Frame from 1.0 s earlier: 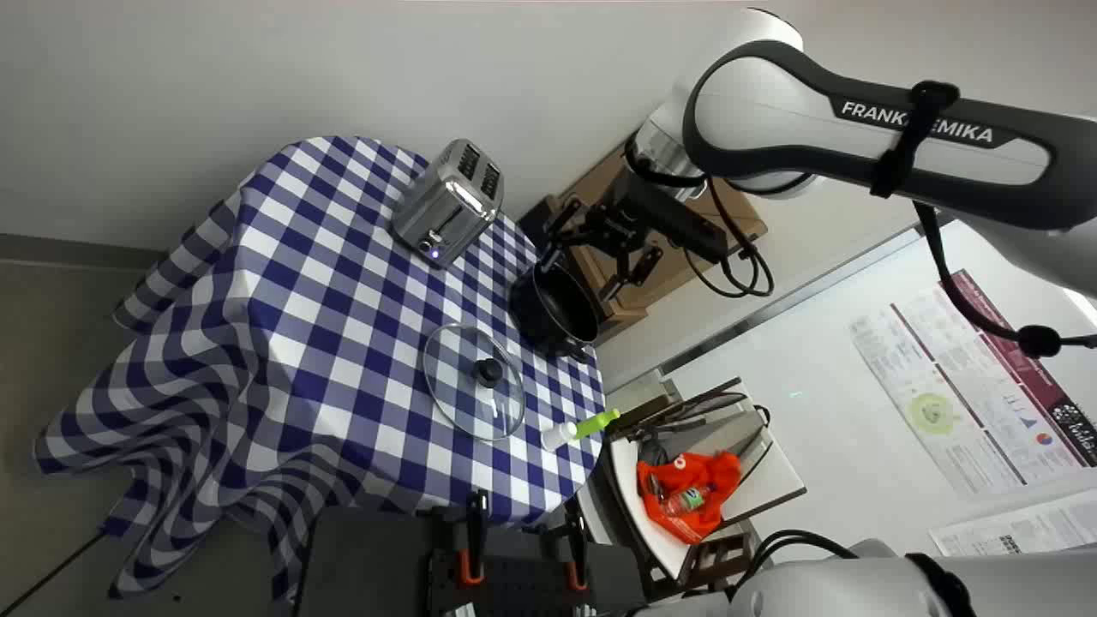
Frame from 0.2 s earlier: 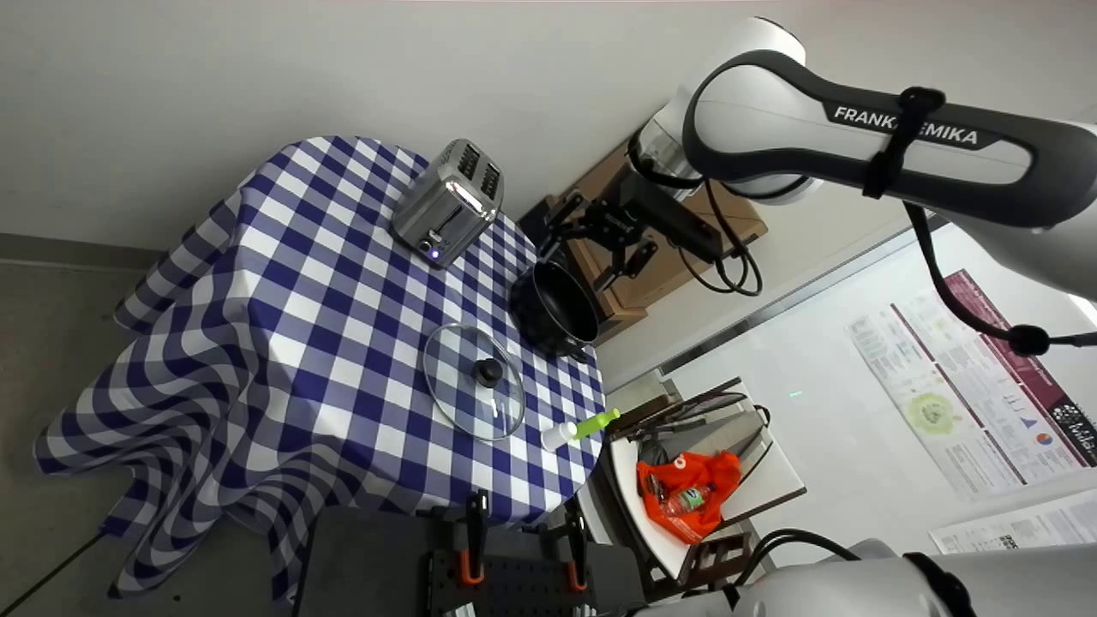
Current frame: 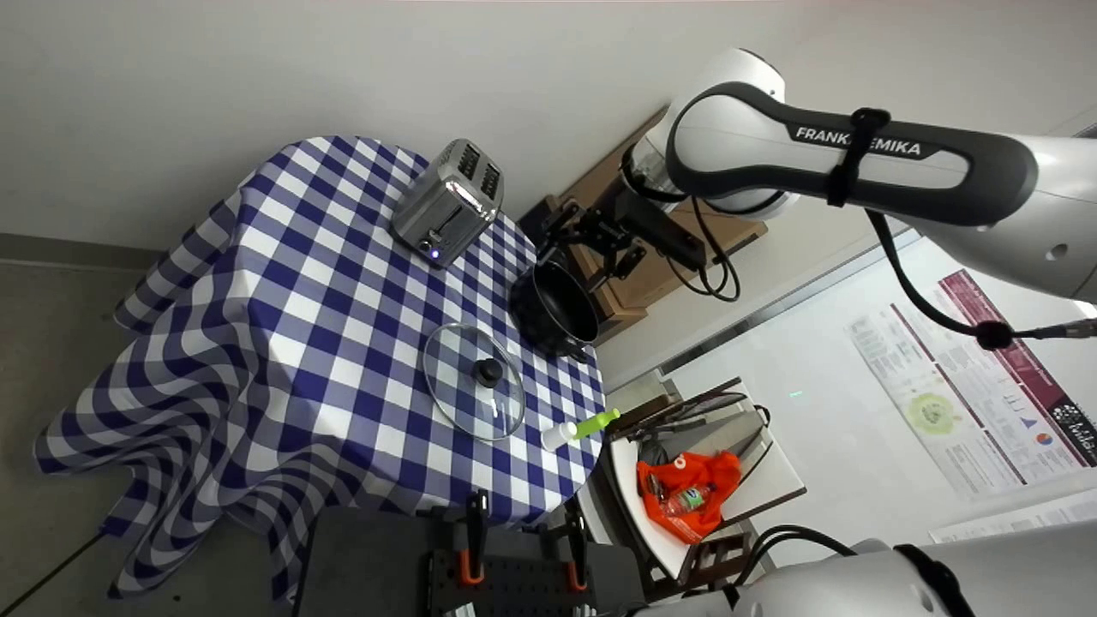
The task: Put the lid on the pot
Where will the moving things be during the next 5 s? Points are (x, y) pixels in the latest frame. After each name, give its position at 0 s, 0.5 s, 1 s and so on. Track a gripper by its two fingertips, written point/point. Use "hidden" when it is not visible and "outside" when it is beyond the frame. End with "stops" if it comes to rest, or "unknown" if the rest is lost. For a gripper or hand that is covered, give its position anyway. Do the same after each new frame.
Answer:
glass lid with black knob: (475, 382) (475, 382) (475, 382) (475, 382) (475, 382) (475, 382) (475, 380) (475, 379) (475, 379) (483, 361) (517, 335)
gripper: (586, 286)/(541, 262) (568, 310)/(527, 294) (556, 334)/(516, 322) (527, 342)/(488, 335) (505, 361)/(465, 355) (506, 372)/(466, 368) (503, 377)/(474, 374) (500, 375)/(479, 372) (501, 374)/(480, 372) (508, 359)/(487, 356) (538, 337)/(518, 333)

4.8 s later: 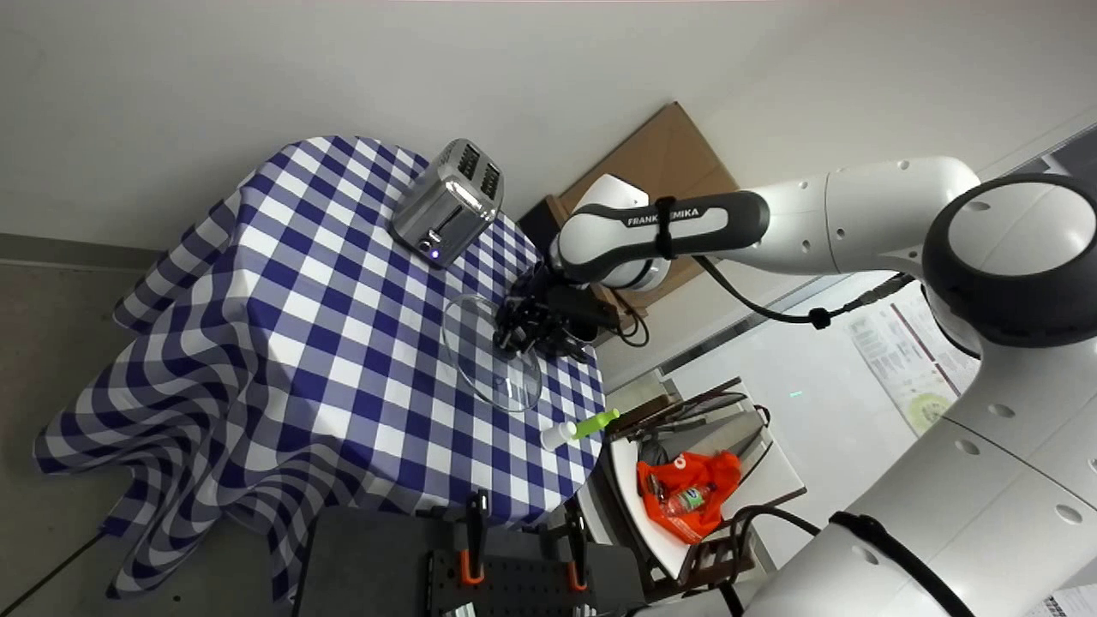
glass lid with black knob: (494, 353) (551, 307) (599, 281) (614, 281) (592, 285) (575, 287) (570, 290) (564, 293) stops
gripper: (521, 350)/(500, 346) (576, 306)/(556, 301) (635, 269)/(618, 262) (642, 284)/(626, 277) (615, 285)/(599, 279) (593, 289)/(578, 283) (592, 289)/(576, 284) stops

